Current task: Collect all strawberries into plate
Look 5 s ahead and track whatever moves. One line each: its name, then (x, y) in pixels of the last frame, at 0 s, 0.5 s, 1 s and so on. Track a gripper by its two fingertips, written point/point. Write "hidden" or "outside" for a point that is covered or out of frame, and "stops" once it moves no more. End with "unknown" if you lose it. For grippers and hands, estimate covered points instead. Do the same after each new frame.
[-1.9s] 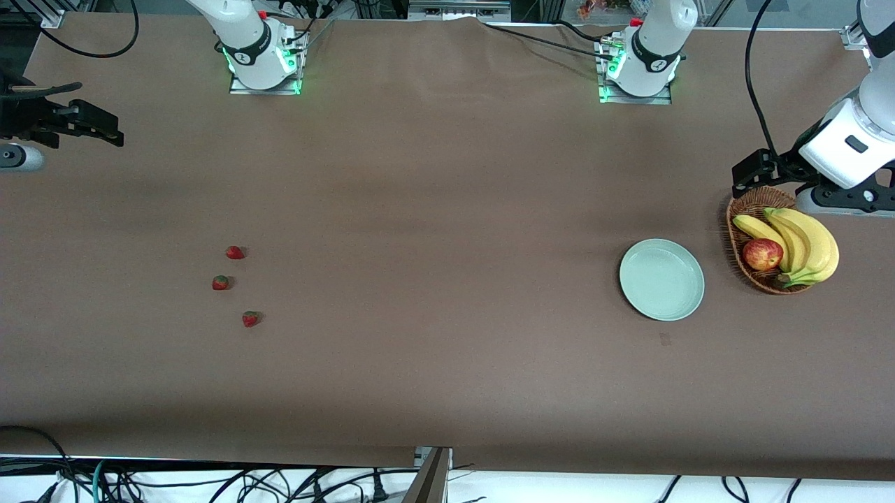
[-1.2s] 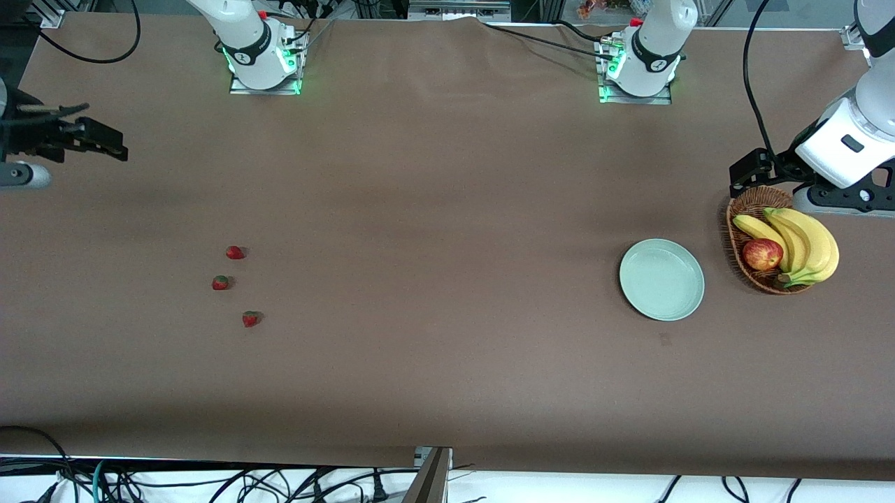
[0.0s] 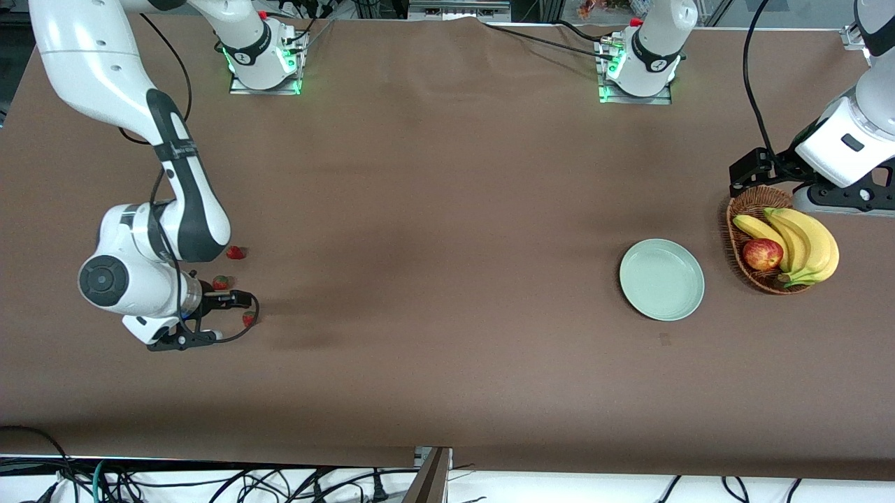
red strawberry: (250, 319) (250, 319) (250, 319) (263, 316) (330, 301) (436, 270) (501, 247) hidden (501, 253) (501, 253) hidden
robot's left gripper: (733, 192)/(791, 196) (734, 190)/(793, 194) (725, 184)/(784, 189) (725, 183)/(785, 188) (724, 180)/(784, 185) (724, 180)/(784, 185) (724, 178)/(783, 183) (722, 174)/(780, 179) (642, 176)/(689, 187) (539, 232)/(576, 247) (494, 253)/(528, 265)
robot's right gripper: (204, 309)/(244, 304) (217, 321)/(255, 317) (233, 322)/(265, 319) (246, 316)/(259, 315) (311, 306)/(323, 307) (438, 267)/(450, 269) (495, 246)/(507, 248) (458, 271)/(494, 277) (336, 292)/(375, 291) (241, 293)/(281, 288) (208, 290)/(247, 284)

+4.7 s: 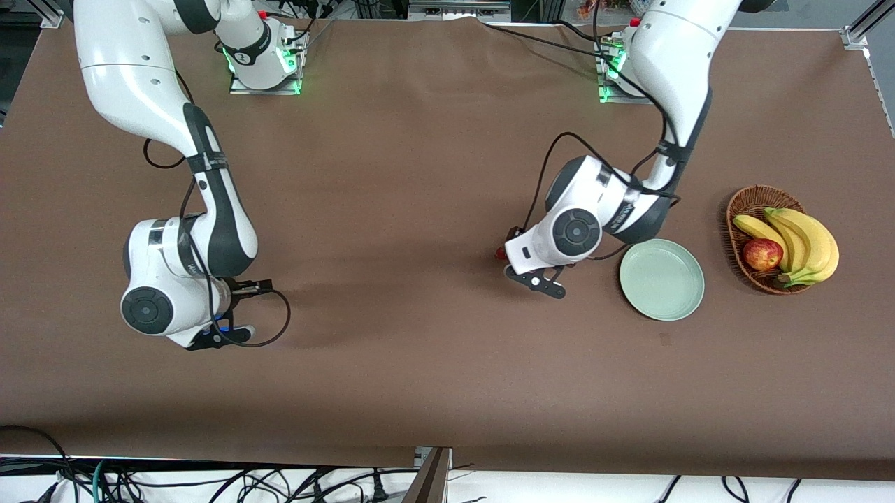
red strawberry: (501, 253) hidden hidden hidden hidden hidden (636, 265) (635, 269) hidden hidden (635, 270)
red strawberry: hidden hidden (221, 282) hidden hidden hidden (439, 263) (478, 251) stops
robot's left gripper: (519, 243)/(554, 258) (480, 244)/(514, 254) (481, 245)/(514, 253) (493, 252)/(513, 258) (568, 262)/(579, 268) (645, 273)/(653, 282) (641, 266)/(660, 288) (633, 261)/(657, 291) (608, 256)/(635, 283) (546, 251)/(581, 264) (485, 248)/(519, 245)
robot's right gripper: (223, 292)/(262, 286) (198, 292)/(236, 285) (197, 289)/(233, 283) (207, 286)/(230, 282) (217, 287)/(231, 284) (304, 290)/(318, 291) (422, 264)/(436, 268) (476, 247)/(489, 250) (428, 274)/(463, 282) (300, 287)/(340, 284) (201, 280)/(240, 271)

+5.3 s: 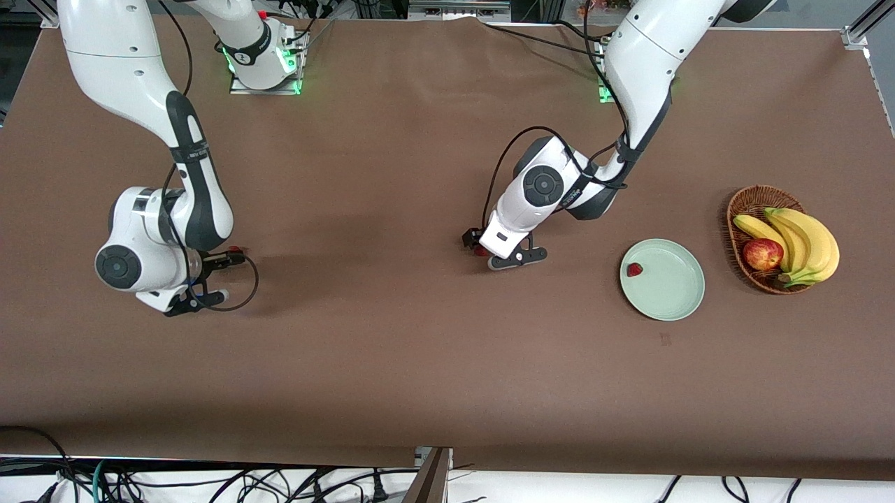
red strawberry: (481, 250) (481, 250) hidden hidden hidden hidden hidden hidden (674, 306) stops
red strawberry: (235, 253) (235, 253) (248, 262) (262, 271) (302, 271) (346, 270) (414, 270) hidden hidden (510, 258) hidden
robot's left gripper: (472, 245)/(505, 239) (472, 249)/(499, 244) (476, 251)/(496, 246) (478, 251)/(490, 249) (519, 259)/(532, 257) (601, 265)/(614, 269) (650, 272)/(664, 280) (647, 266)/(681, 287) (619, 260)/(653, 278) (543, 258)/(579, 262) (512, 262)/(547, 260)
robot's right gripper: (200, 271)/(236, 261) (207, 256)/(241, 247) (221, 252)/(234, 248) (245, 266)/(258, 264) (294, 265)/(306, 264) (341, 263)/(354, 265) (447, 261)/(458, 265) (500, 252)/(514, 256) (450, 273)/(486, 280) (313, 270)/(357, 270) (161, 242)/(212, 241)

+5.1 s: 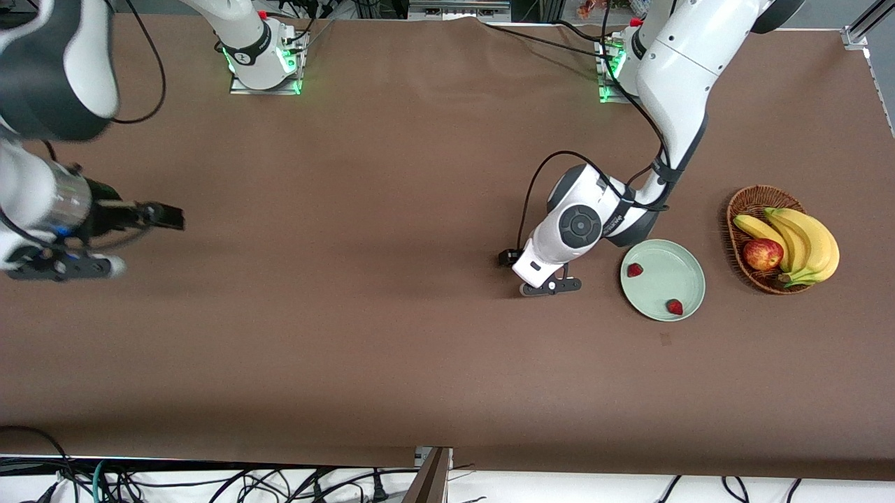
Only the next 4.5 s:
robot's left gripper: (508, 262)/(543, 258) (499, 261)/(529, 257) (505, 260)/(517, 258) (556, 261)/(569, 261) (649, 263)/(662, 268) (652, 258)/(684, 273) (675, 268)/(717, 286) (737, 220)/(794, 239) (744, 196)/(802, 204) (731, 186)/(787, 194)
robot's right gripper: (128, 226)/(181, 225) (88, 175)/(146, 174) (68, 147)/(128, 148) (72, 145)/(131, 145) stops

